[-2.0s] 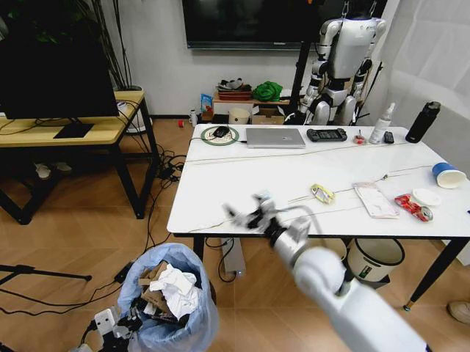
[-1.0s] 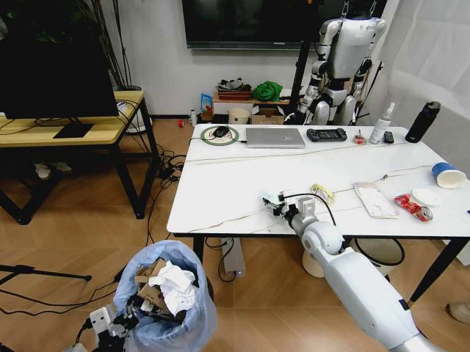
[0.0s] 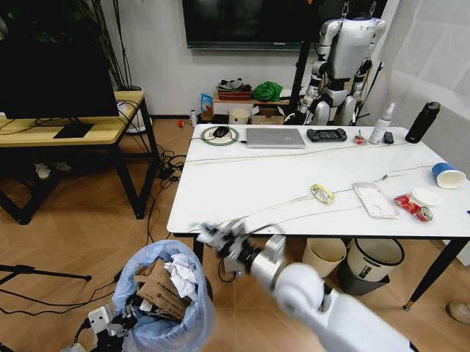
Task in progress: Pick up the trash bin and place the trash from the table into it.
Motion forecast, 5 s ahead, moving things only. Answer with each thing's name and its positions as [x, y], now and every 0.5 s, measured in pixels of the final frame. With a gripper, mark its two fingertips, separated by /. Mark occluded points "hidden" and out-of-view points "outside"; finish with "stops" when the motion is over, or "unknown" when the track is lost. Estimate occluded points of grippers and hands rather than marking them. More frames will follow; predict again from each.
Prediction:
trash bin with blue liner: [164, 298] [164, 298] [165, 298] [168, 299] [171, 300] [171, 299] [170, 298] [171, 298] stops
light blue face mask: [206, 231] [148, 285] [162, 297] [175, 309] [177, 309] [178, 308] [176, 308] [178, 308] [178, 307] stops
yellow wrapper: [322, 194] [322, 194] [322, 194] [322, 194] [322, 194] [322, 194] [321, 193] [304, 184] [250, 212] [177, 269] [170, 277]
robot's left gripper: [132, 294]/[132, 294] [133, 294]/[133, 294] [134, 294]/[134, 294] [134, 296]/[135, 296] [143, 292]/[143, 292] [138, 291]/[138, 291] [138, 291]/[138, 291] [137, 292]/[137, 292] [139, 292]/[140, 292] stops
robot's right gripper: [206, 224]/[206, 224] [154, 285]/[154, 285] [167, 283]/[155, 297] [210, 234]/[185, 251] [318, 189]/[293, 192] [341, 194]/[318, 192] [334, 195]/[321, 194] [325, 193]/[324, 193] [262, 186]/[262, 186] [175, 267]/[175, 267] [191, 266]/[180, 278]

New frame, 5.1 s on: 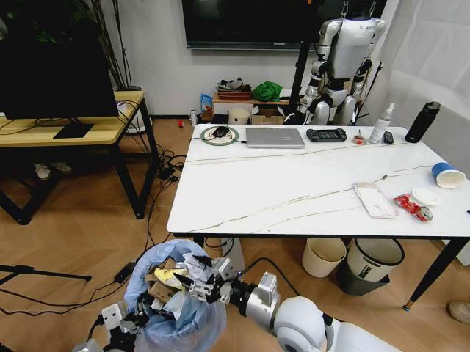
trash bin with blue liner: [175, 298] [179, 303] [182, 307] [184, 310] [185, 312] [187, 313] [188, 313] [190, 314] stops
light blue face mask: [182, 307] [186, 312] [189, 315] [192, 319] [193, 320] [194, 321] [195, 321] [196, 322] stops
yellow wrapper: [170, 277] [177, 286] [184, 291] [187, 295] [188, 297] [189, 297] [191, 298] [193, 299] stops
flat white plastic package: [375, 200] [375, 200] [375, 200] [375, 200] [375, 200] [367, 200] [352, 201] [337, 200] [325, 201] [311, 201] [297, 201]
crushed red can: [413, 208] [413, 208] [413, 208] [413, 208] [413, 208] [404, 208] [390, 208] [374, 208] [360, 208] [347, 208] [332, 208]
white cup lid: [426, 197] [426, 197] [426, 197] [426, 197] [425, 197] [417, 198] [403, 198] [389, 197] [376, 198] [363, 198] [349, 198]
small green battery: [384, 177] [384, 177] [384, 177] [384, 177] [384, 177] [376, 178] [364, 178] [351, 178] [340, 178] [328, 178] [315, 178]
robot's left gripper: [143, 293]/[143, 293] [145, 297]/[145, 296] [148, 297]/[148, 297] [156, 303]/[156, 303] [154, 303]/[154, 303] [156, 305]/[156, 305] [157, 305]/[157, 305] [159, 306]/[159, 306] stops
robot's right gripper: [194, 260]/[179, 277] [275, 207]/[253, 218] [337, 233]/[312, 236] [343, 253]/[319, 252] [341, 256]/[317, 256] [344, 254]/[321, 253] [347, 254]/[324, 253] [350, 254]/[326, 252] [350, 253]/[327, 251] [352, 252]/[328, 251] [353, 250]/[330, 249]

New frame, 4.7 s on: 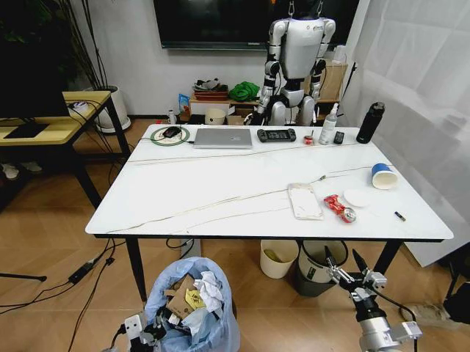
trash bin with blue liner: [192, 315] [194, 315] [191, 318] [180, 319] [172, 315] [168, 311] [168, 309] stops
light blue face mask: [198, 323] [200, 323] [197, 327] [188, 328] [181, 325] [178, 322] stops
yellow wrapper: [195, 299] [196, 300] [194, 304] [186, 306] [178, 303] [175, 299] stops
flat white plastic package: [305, 201] [291, 201] [282, 201] [281, 201] [281, 201] [281, 201] [281, 200] [280, 201] [274, 198] [240, 220] [192, 257]
crushed red can: [340, 208] [324, 208] [315, 208] stops
white cup lid: [357, 198] [342, 198] [334, 197] stops
small green battery: [322, 178] [309, 178] [302, 178] stops
robot's left gripper: [162, 306]/[162, 306] [163, 307]/[163, 307] [160, 311]/[160, 311] [148, 314]/[148, 314] [139, 312]/[139, 312] [134, 311]/[134, 311] [136, 308]/[136, 308] [135, 308]/[135, 308] [136, 308]/[136, 308] stops
robot's right gripper: [352, 251]/[329, 250] [353, 250]/[330, 249] [354, 235]/[330, 235] [337, 212]/[314, 214] [300, 200]/[278, 209] [290, 205]/[269, 216] [292, 204]/[274, 213] [286, 206]/[279, 209] [281, 206]/[281, 206] [259, 210]/[259, 210] [195, 253]/[195, 253]

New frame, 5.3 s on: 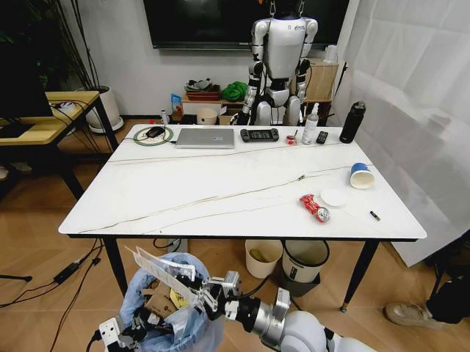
flat white plastic package: [166, 277] [168, 285] [168, 294] [166, 305] [164, 315] [161, 314] [159, 314] [156, 312] [156, 311] stops
crushed red can: [314, 208] [314, 208] [314, 208] [314, 208] [314, 208] [314, 208] [314, 208] [314, 208] [314, 208] [314, 208] [259, 213]
robot's right gripper: [181, 276]/[181, 276] [187, 297]/[187, 297] [191, 296]/[190, 298] [197, 285]/[186, 304] [208, 275]/[190, 306] [251, 225]/[230, 240] [316, 195]/[292, 198] [326, 199]/[303, 199] [327, 212]/[309, 211] [324, 213]/[313, 213] [264, 211]/[255, 216]

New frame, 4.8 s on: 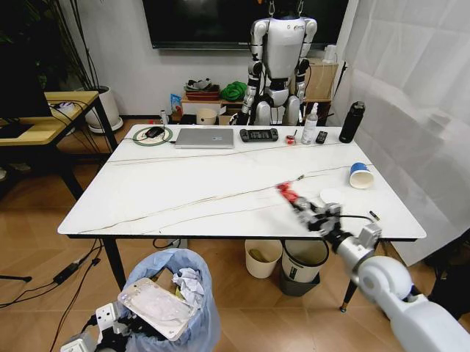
trash bin with blue liner: [170, 304] [171, 304] [172, 303] [173, 302] [175, 302] [179, 302] [181, 302] [181, 302] [179, 301] [177, 300] [175, 299]
flat white plastic package: [158, 309] [158, 308] [159, 307] [161, 305] [164, 304] [168, 304] [170, 304] [169, 304] [167, 304] [165, 303] [162, 302]
crushed red can: [292, 196] [209, 238] [179, 260] [184, 269] [189, 279] [193, 283] [195, 283] [195, 283] [193, 282] [191, 281] [189, 280]
white cup lid: [333, 197] [333, 197] [333, 197] [333, 197] [333, 197] [333, 197] [333, 197] [331, 197] [298, 205] [256, 215] [215, 226]
robot's left gripper: [136, 301]/[136, 301] [136, 302]/[137, 302] [137, 298]/[137, 298] [139, 297]/[139, 297] [141, 295]/[141, 295] [147, 294]/[147, 294] [148, 295]/[148, 295] [148, 295]/[148, 295] [147, 295]/[147, 295] [147, 295]/[147, 295] [143, 293]/[143, 293]
robot's right gripper: [308, 202]/[298, 204] [210, 239]/[201, 249] [190, 265]/[181, 277] [206, 253]/[187, 275] [254, 203]/[232, 215] [320, 183]/[295, 189] [333, 195]/[311, 200] [328, 196]/[314, 199] [321, 199]/[319, 199] [307, 195]/[307, 195] [221, 216]/[221, 216]

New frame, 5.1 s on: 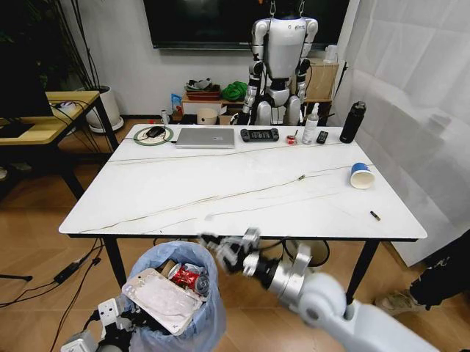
white cup lid: [206, 228] [189, 257] [191, 271] [190, 282] stops
small green battery: [301, 177] [301, 177] [301, 177] [301, 177] hidden hidden hidden hidden hidden hidden [185, 244]
robot's right gripper: [204, 233]/[204, 233] [182, 267]/[182, 267] [190, 275]/[185, 282] [229, 209]/[212, 219] [279, 168]/[258, 170] [298, 174]/[277, 174] [306, 178]/[286, 177] [305, 179]/[294, 178] [299, 180]/[299, 180] [273, 161]/[273, 161] [193, 256]/[193, 256]

